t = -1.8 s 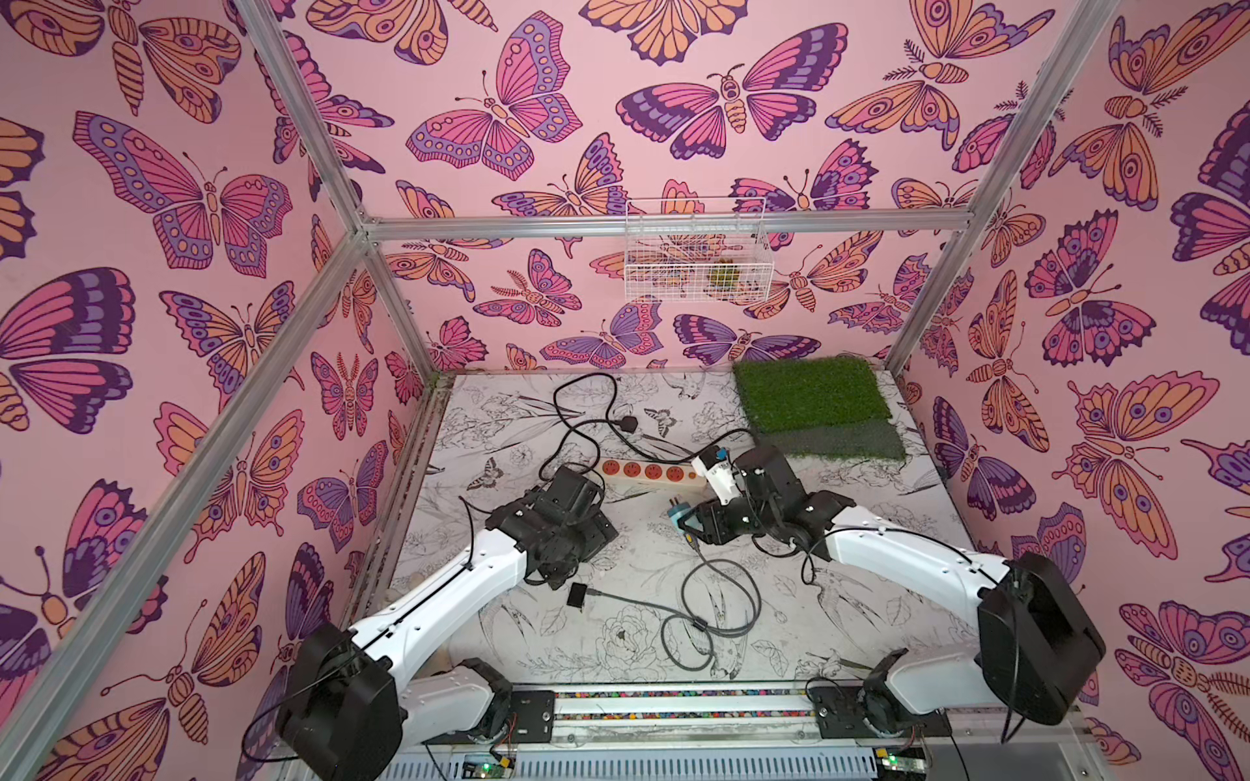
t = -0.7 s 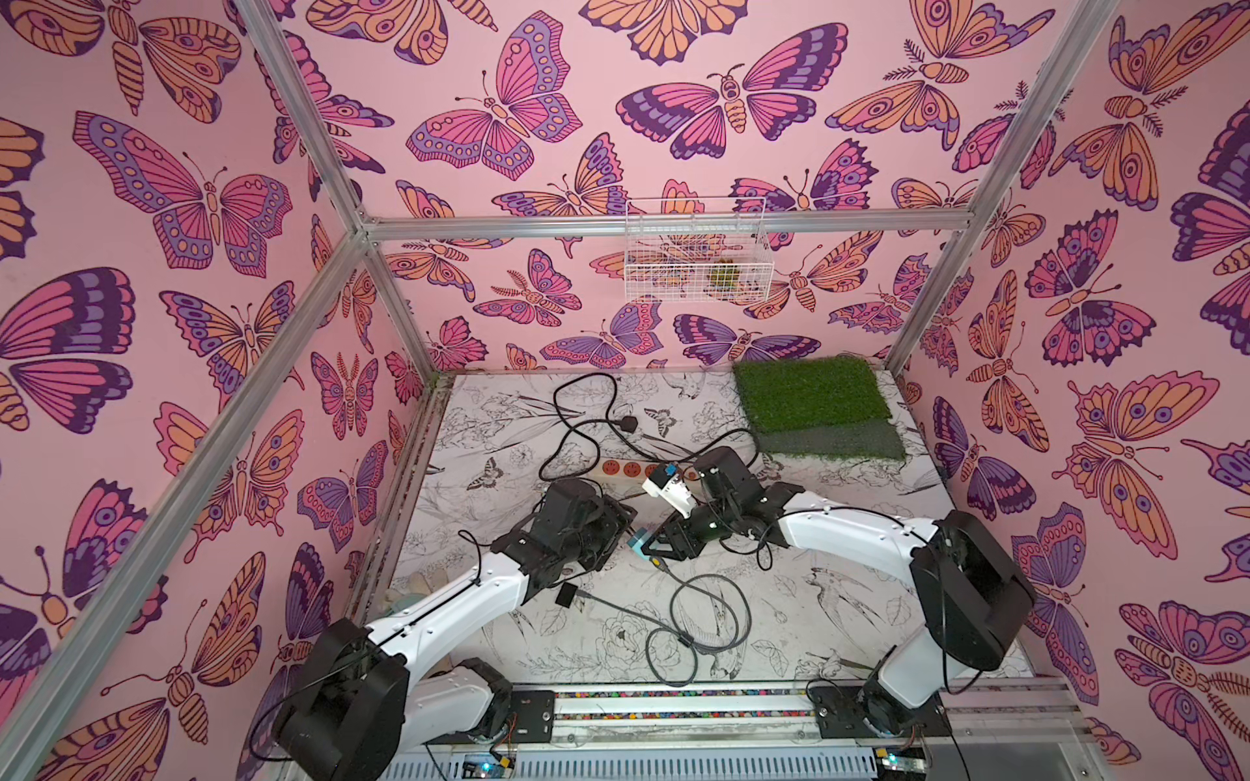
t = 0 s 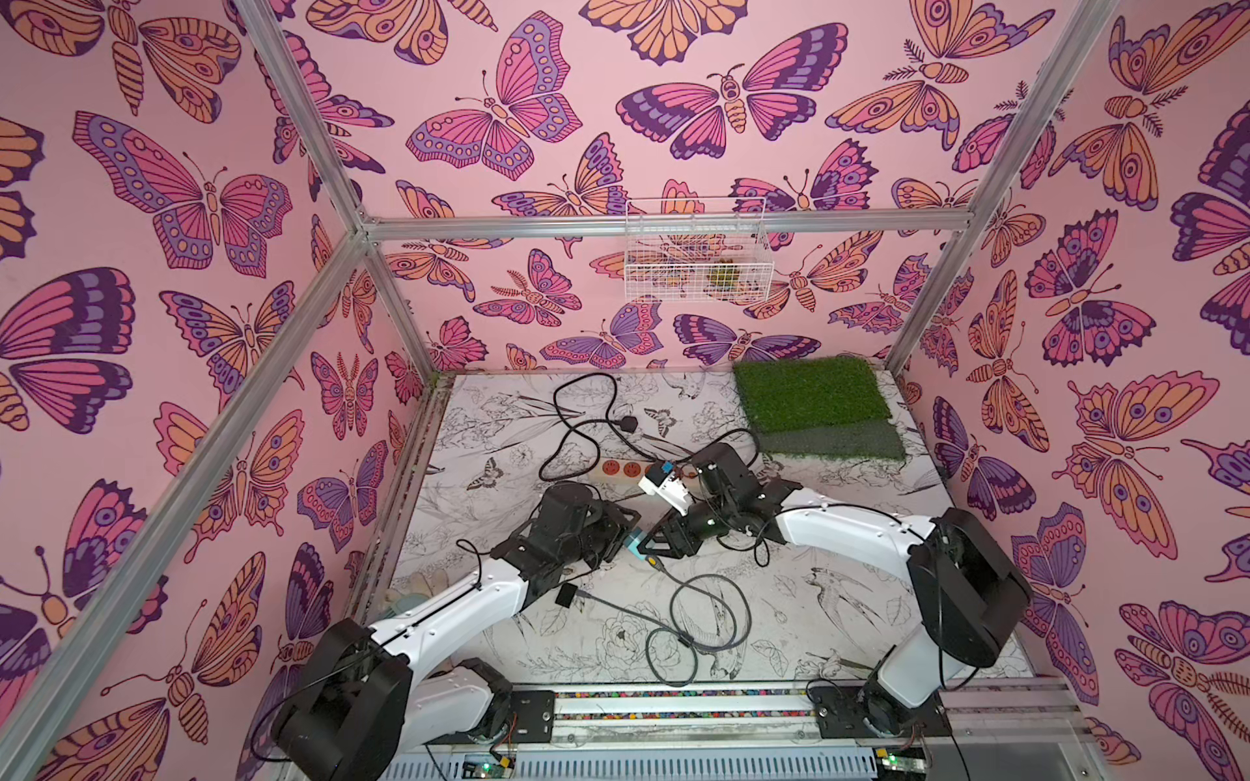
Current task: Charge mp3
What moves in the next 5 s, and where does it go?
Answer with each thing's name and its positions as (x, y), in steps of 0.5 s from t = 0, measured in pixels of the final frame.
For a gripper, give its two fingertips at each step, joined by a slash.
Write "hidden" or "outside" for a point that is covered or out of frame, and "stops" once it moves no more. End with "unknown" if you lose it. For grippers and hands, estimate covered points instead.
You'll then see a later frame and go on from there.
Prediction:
light blue charger plug: (641, 547) (641, 547) (641, 547) (640, 547) (636, 541) (631, 526) (633, 515) stops
grey charging cable: (684, 623) (684, 623) (684, 623) (684, 623) (680, 618) (670, 606) (666, 596) (665, 590) stops
robot's left gripper: (629, 530)/(638, 515) (634, 535)/(646, 518) (634, 537)/(643, 524) (633, 537)/(640, 528) (629, 536)/(635, 527) (618, 515)/(623, 507) (624, 506)/(627, 500) (623, 500)/(626, 494) stops
robot's right gripper: (639, 549)/(648, 539) (639, 549)/(648, 538) (641, 551)/(650, 540) (640, 550)/(648, 538) (650, 535)/(665, 516) (667, 546)/(685, 542) (653, 503)/(667, 505) (647, 496)/(654, 498) (635, 502)/(640, 504) (634, 496)/(636, 498) (633, 508)/(636, 509)

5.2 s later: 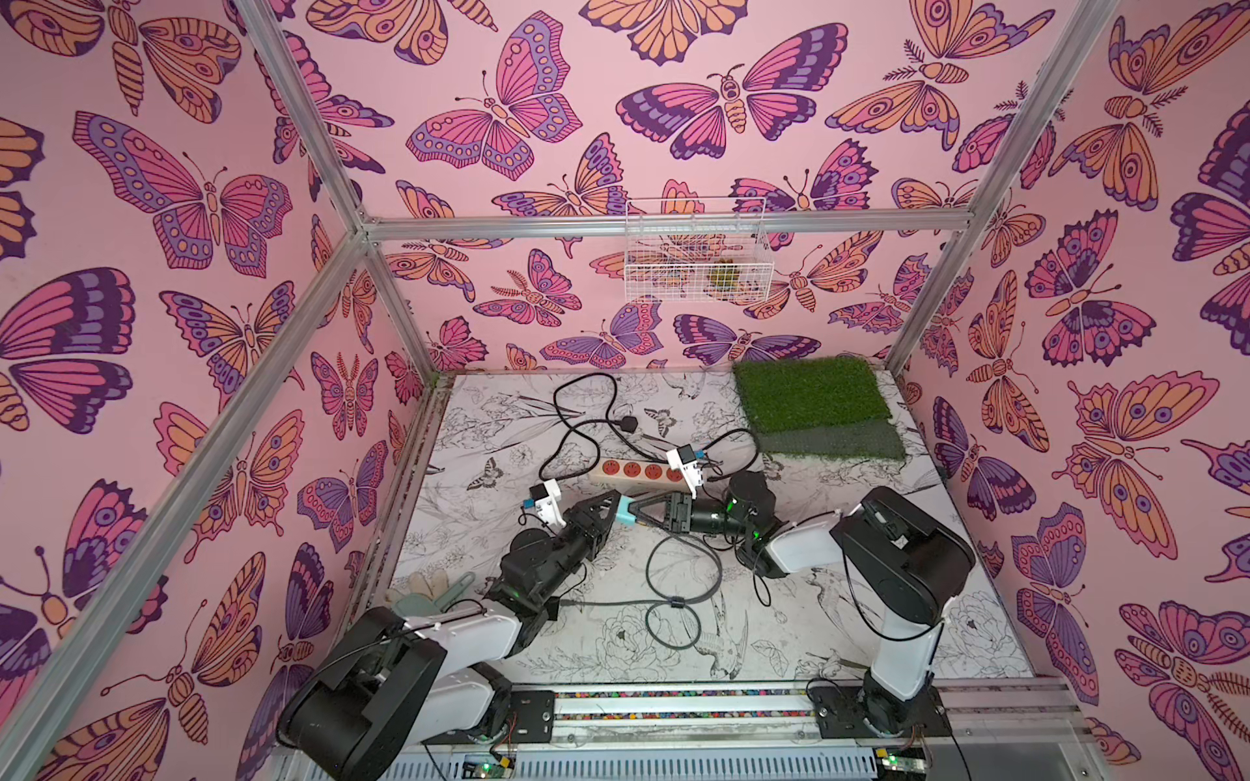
light blue charger plug: (625, 510) (623, 510) (623, 510) (638, 501) (661, 484) (687, 484) (686, 469) (681, 469) (674, 471) hidden hidden
small black mp3 player: (551, 609) (543, 611) (543, 611) (543, 611) (547, 611) (565, 610) (574, 607) stops
grey charging cable: (662, 586) (658, 592) (658, 592) (660, 589) (666, 574) (675, 556) (677, 546) (676, 545) stops
robot's left gripper: (616, 500)/(618, 494) (616, 499)/(617, 493) (616, 500)/(617, 492) (606, 504)/(616, 480) (579, 512)/(606, 481) (559, 526)/(595, 497) (548, 528)/(588, 500) stops
robot's right gripper: (629, 510)/(632, 511) (626, 512)/(626, 513) (627, 509)/(627, 511) (644, 491)/(645, 493) (661, 471)/(671, 472) (685, 481)/(698, 479) (675, 463)/(688, 460) (676, 458)/(690, 458) (666, 465)/(678, 466) (689, 467)/(700, 457) (663, 455)/(669, 443)

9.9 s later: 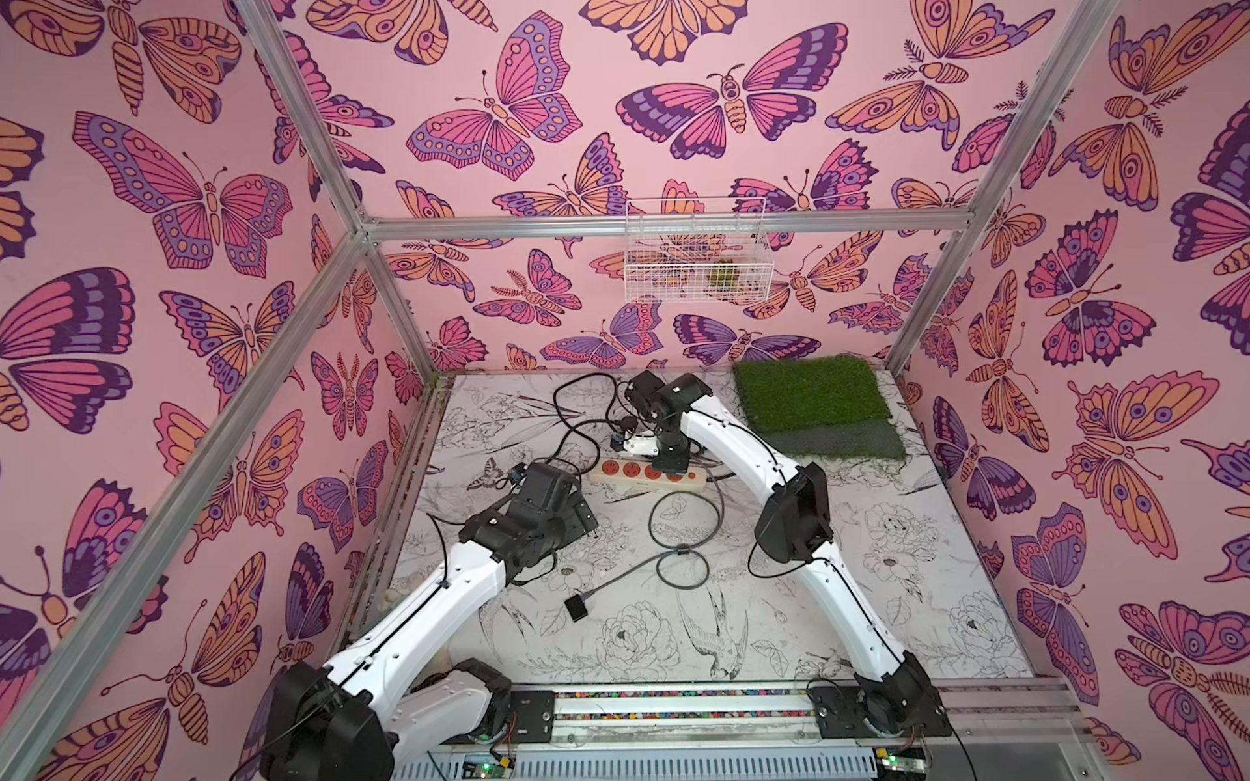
robot's left gripper: (546, 537)/(586, 512) (547, 537)/(587, 512) (547, 537)/(588, 512) (547, 537)/(588, 512) (547, 537)/(589, 512) (546, 537)/(590, 512) (532, 534)/(576, 506) (508, 511)/(558, 490) (480, 490)/(534, 477) (466, 490)/(517, 474) (461, 484)/(511, 472)
robot's right gripper: (668, 473)/(669, 461) (667, 473)/(669, 461) (664, 477)/(668, 457) (657, 468)/(664, 446) (652, 464)/(661, 440) (652, 431)/(666, 403) (705, 453)/(746, 418) (783, 463)/(835, 450) (801, 459)/(854, 455) (797, 479)/(848, 475) (811, 475)/(861, 477)

